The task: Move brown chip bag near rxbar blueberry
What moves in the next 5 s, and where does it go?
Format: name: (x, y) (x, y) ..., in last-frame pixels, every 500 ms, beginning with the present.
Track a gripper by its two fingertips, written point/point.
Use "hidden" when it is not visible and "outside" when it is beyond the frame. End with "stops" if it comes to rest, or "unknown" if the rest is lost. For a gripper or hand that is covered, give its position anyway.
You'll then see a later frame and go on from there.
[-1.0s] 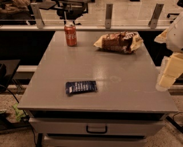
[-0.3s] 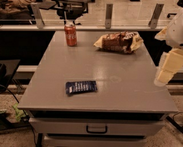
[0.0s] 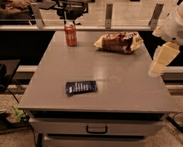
brown chip bag: (119, 42) (119, 42) (119, 42) (119, 42) (119, 42) (119, 42) (119, 42) (119, 42) (119, 42) (116, 48) (114, 54)
robot gripper with yellow fingers: (152, 75)/(153, 34) (142, 63)/(147, 31) (134, 55)/(141, 29) (127, 50)/(134, 28) (123, 48)/(130, 29) (120, 48)/(126, 30) (119, 46)/(123, 34) (121, 43)/(121, 37) (122, 40)/(122, 35) (120, 45)/(119, 40) (118, 51)/(117, 45)

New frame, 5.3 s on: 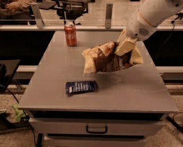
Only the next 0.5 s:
brown chip bag: (112, 58) (109, 64)
robot gripper with yellow fingers: (117, 55)/(116, 49) (114, 60)/(112, 54)

